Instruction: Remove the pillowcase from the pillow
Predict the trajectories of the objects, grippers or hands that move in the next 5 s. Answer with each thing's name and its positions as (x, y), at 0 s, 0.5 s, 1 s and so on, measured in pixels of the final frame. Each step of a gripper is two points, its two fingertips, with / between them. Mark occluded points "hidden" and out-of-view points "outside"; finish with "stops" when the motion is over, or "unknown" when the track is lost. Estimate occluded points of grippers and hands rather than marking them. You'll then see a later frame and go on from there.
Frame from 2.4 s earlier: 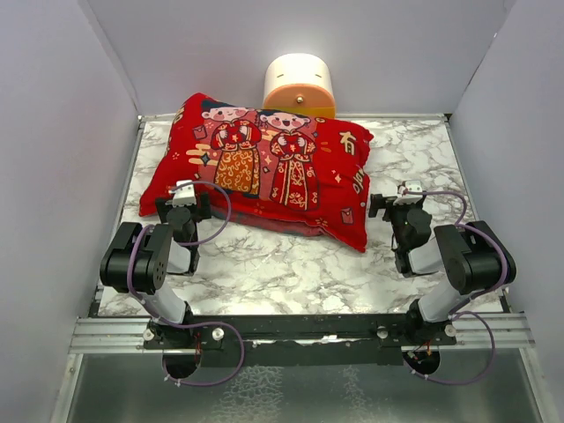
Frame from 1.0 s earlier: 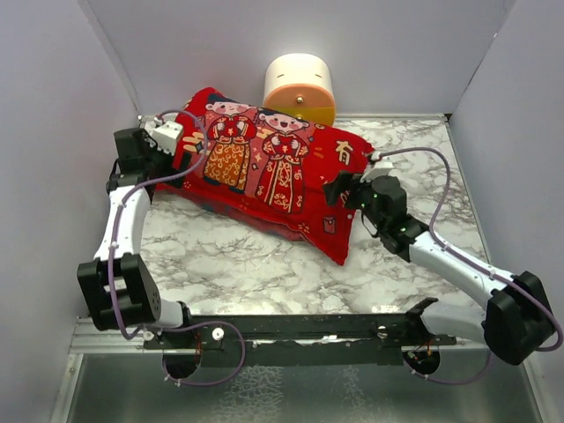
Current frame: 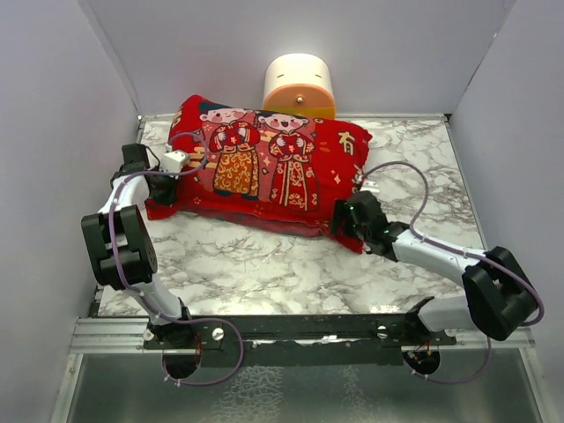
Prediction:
red patterned pillowcase: (264, 169) (266, 171) (267, 170) (267, 169) (268, 173) (266, 189) (257, 205) (250, 221) (262, 210) (270, 187) (273, 187)
robot's left gripper: (176, 199)/(177, 200) (171, 199)/(181, 207) (161, 211)/(173, 220) (164, 210)/(169, 213) (167, 206)/(167, 207) (164, 231)/(165, 231) (132, 159)/(133, 160) (130, 150)/(131, 151) (134, 132)/(170, 141) (194, 141)/(223, 161) (206, 172)/(223, 189)
robot's right gripper: (330, 224)/(355, 225) (342, 213)/(370, 217) (345, 230)/(374, 234) (342, 227)/(357, 229) (350, 223)/(351, 223) (353, 243)/(354, 243) (377, 203)/(378, 203) (375, 194)/(376, 194) (357, 153)/(369, 159) (364, 154)/(388, 169) (372, 181)/(386, 201)

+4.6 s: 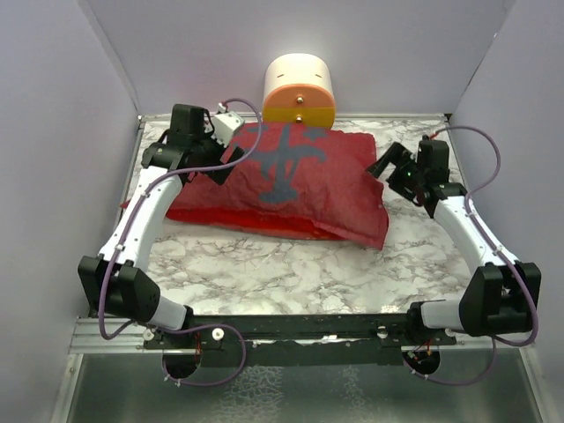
red patterned pillowcase: (271, 182) (273, 186) (272, 183) (292, 166) (364, 132) (327, 142) (328, 160) (329, 176) (333, 181) (317, 169) (291, 181)
white pillow: hidden hidden hidden hidden hidden hidden hidden hidden hidden (317, 169) (287, 179)
robot's left gripper: (200, 151)/(227, 172) (208, 180)/(220, 192) (205, 187)/(215, 198) (200, 180)/(221, 203) (194, 146)/(219, 174) (191, 144)/(218, 173) (193, 148)/(219, 178) (213, 165)/(231, 190) (223, 175)/(223, 176) (208, 133)/(209, 133) (198, 108)/(199, 109)
robot's right gripper: (368, 170)/(390, 187) (369, 177)/(382, 198) (352, 170)/(357, 186) (354, 133)/(355, 134) (434, 25)/(435, 26) (281, 94)/(282, 94) (275, 147)/(276, 146) (273, 185)/(273, 184) (274, 190)/(275, 189) (281, 176)/(283, 173) (241, 183)/(248, 167)

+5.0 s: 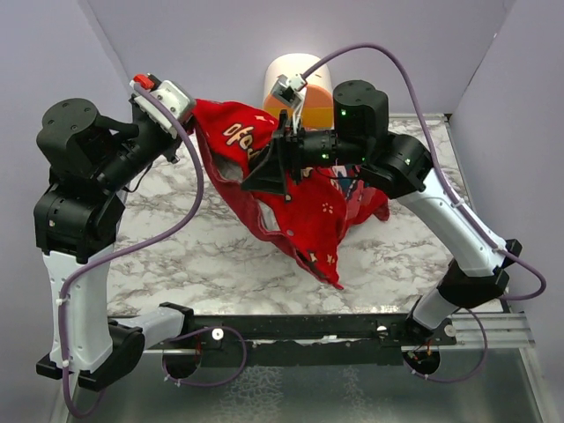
red patterned pillowcase: (291, 181) (284, 194) (289, 196) (288, 190) (284, 192) (282, 196) (285, 201) (284, 201) (273, 186) (286, 169) (284, 178)
white pillow: (287, 179) (281, 190) (285, 192) (284, 188) (281, 189) (279, 193) (281, 197) (279, 197) (268, 180) (284, 162) (279, 172)
robot's left gripper: (198, 109)/(199, 110) (206, 112)/(206, 113) (217, 114)/(218, 115) (197, 115)/(229, 145) (182, 131)/(218, 154) (174, 157)/(206, 167) (186, 159)/(206, 164) (186, 167)/(189, 168) (173, 178)/(174, 179) (153, 167)/(187, 179) (190, 164)/(216, 196)
robot's right gripper: (242, 183)/(249, 167) (230, 176)/(248, 157) (236, 161)/(253, 146) (234, 135)/(235, 134) (216, 143)/(218, 142) (213, 143)/(214, 142) (214, 157)/(215, 156) (214, 153)/(215, 152) (247, 121)/(248, 120) (280, 86)/(282, 86) (247, 104)/(249, 104)

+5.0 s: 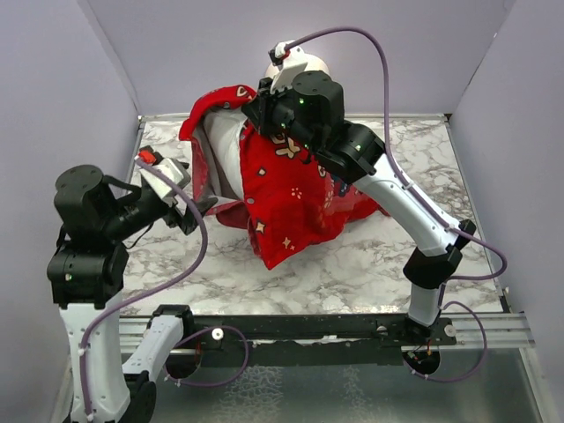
red patterned pillowcase: (284, 179) (285, 178) (288, 174) (291, 172) (294, 175) (303, 170) (305, 177) (312, 195) (303, 202) (305, 201) (308, 198)
white pillow: (279, 173) (279, 172) (282, 168) (285, 167) (289, 171) (300, 175) (301, 181) (308, 197) (299, 204) (300, 202) (301, 196)
robot's left gripper: (193, 165)/(219, 197) (214, 188)/(231, 218) (252, 197)/(258, 224) (249, 209)/(249, 209) (241, 230)/(241, 230) (233, 249)/(233, 249) (215, 185)/(227, 214) (234, 182)/(236, 209) (233, 229)/(229, 249) (243, 216)/(236, 236) (250, 216)/(250, 217)
robot's right gripper: (246, 106)/(247, 105) (243, 109)/(245, 108) (248, 104)/(250, 104) (263, 95)/(264, 95) (270, 101)/(271, 101) (312, 74)/(313, 74) (307, 94)/(308, 94) (294, 115)/(295, 115) (243, 133)/(244, 133) stops

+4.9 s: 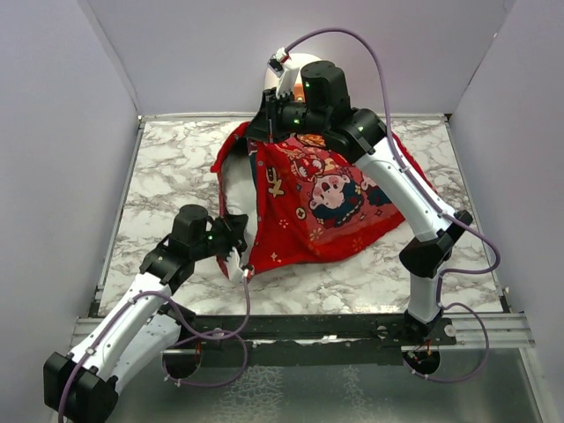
red patterned pillowcase: (315, 200) (291, 192) (245, 187) (213, 162) (220, 149) (223, 147) (232, 155) (233, 162) (235, 167) (238, 170) (244, 162)
white pillow: (308, 200) (282, 185) (235, 171) (203, 147) (213, 135) (216, 133) (227, 132) (229, 134) (232, 136) (235, 136) (244, 129)
robot's left gripper: (248, 218)/(247, 221) (245, 194)/(245, 195) (198, 98)/(199, 98) (180, 51)/(181, 52) (199, 60)/(200, 61) (214, 61)/(214, 61) (210, 63)/(211, 64) (211, 66)/(211, 67) (222, 68)/(223, 69) (228, 73)/(229, 74) (237, 78)/(239, 80)
robot's right gripper: (244, 133)/(244, 133) (252, 125)/(253, 125) (241, 108)/(257, 103) (291, 87)/(315, 79) (281, 129)/(289, 105) (282, 110)/(283, 109) (299, 125)/(299, 125) (304, 159)/(316, 152) (315, 104)/(333, 60) (240, 129)/(257, 92) (245, 105)/(253, 92)

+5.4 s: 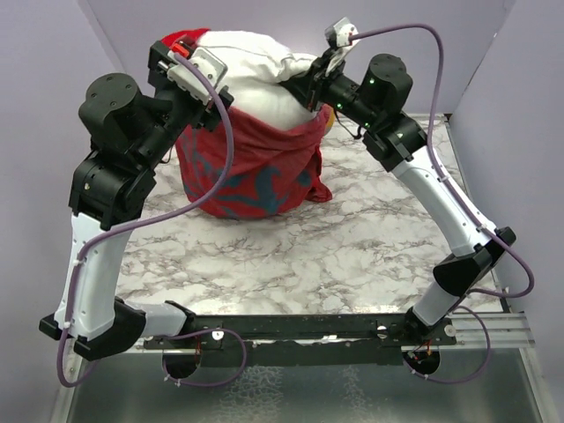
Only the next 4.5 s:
red patterned pillowcase: (249, 153) (253, 160) (251, 160) (250, 160) (251, 161) (262, 170) (264, 177) (250, 181) stops
white pillow: (251, 122) (256, 123) (255, 125) (253, 126) (256, 123) (263, 123) (258, 122) (224, 137) (213, 144) (211, 145)
robot's left gripper: (191, 59)/(227, 86) (177, 51)/(217, 71) (162, 55)/(188, 64) (154, 72)/(167, 76) (110, 64)/(113, 65) (165, 161)/(168, 162) (138, 116)/(171, 136) (150, 69)/(186, 105) (165, 75)/(194, 108) (185, 86)/(208, 113)
robot's right gripper: (279, 80)/(280, 78) (286, 88)/(288, 86) (290, 96)/(292, 94) (291, 97)/(293, 96) (306, 104)/(307, 102) (328, 88)/(330, 87) (321, 79)/(323, 78) (244, 88)/(246, 87) (225, 101)/(226, 99) (214, 108)/(215, 106)

